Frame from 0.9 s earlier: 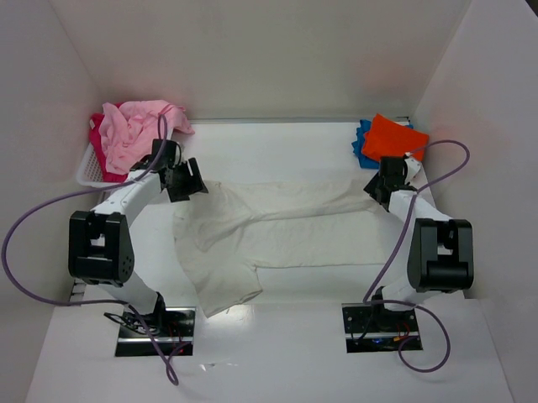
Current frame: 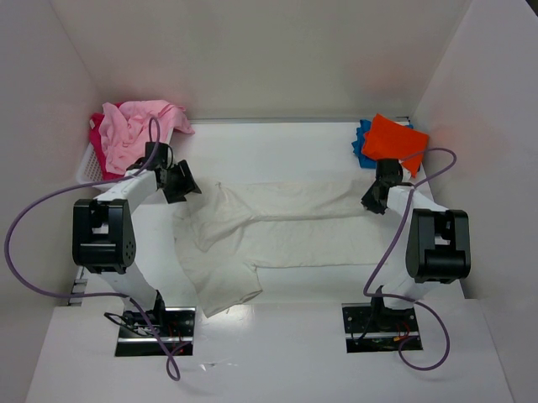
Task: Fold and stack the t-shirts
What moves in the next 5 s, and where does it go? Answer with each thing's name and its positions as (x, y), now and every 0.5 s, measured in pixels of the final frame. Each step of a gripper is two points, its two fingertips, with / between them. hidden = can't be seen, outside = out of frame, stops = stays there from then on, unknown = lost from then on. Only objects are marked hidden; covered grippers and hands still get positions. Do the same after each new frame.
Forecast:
crimson t-shirt: (108, 144) (108, 144) (108, 144) (108, 144) (106, 135) (106, 133) stops
robot's left gripper: (186, 199)/(200, 192) (183, 203)/(198, 195) (188, 205)/(197, 200) (190, 202)/(190, 202) (188, 188)/(188, 188) (185, 186)/(185, 186) (185, 187)/(185, 187) (185, 188)/(185, 188) (185, 187)/(185, 187) (185, 188)/(185, 188) (186, 180)/(186, 180)
robot's right gripper: (367, 206)/(369, 207) (366, 211)/(368, 213) (366, 212)/(368, 213) (366, 212)/(368, 213) (368, 211)/(368, 211) (368, 209)/(368, 209) (372, 192)/(372, 192) (364, 189)/(377, 196) (366, 187)/(371, 190) (370, 185)/(370, 185) (377, 172)/(377, 172)

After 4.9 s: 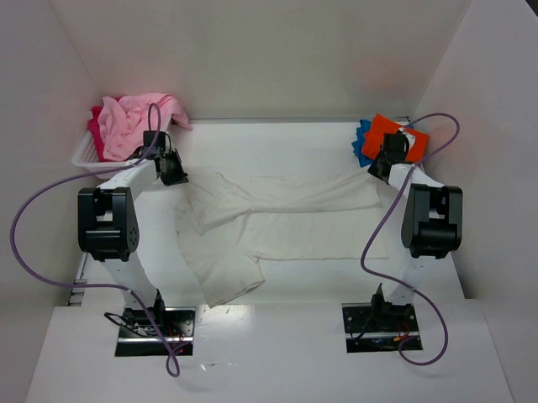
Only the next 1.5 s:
robot's left gripper: (186, 180)/(186, 180) (187, 180)/(187, 180) (185, 182)/(189, 181) (192, 179)/(210, 174)

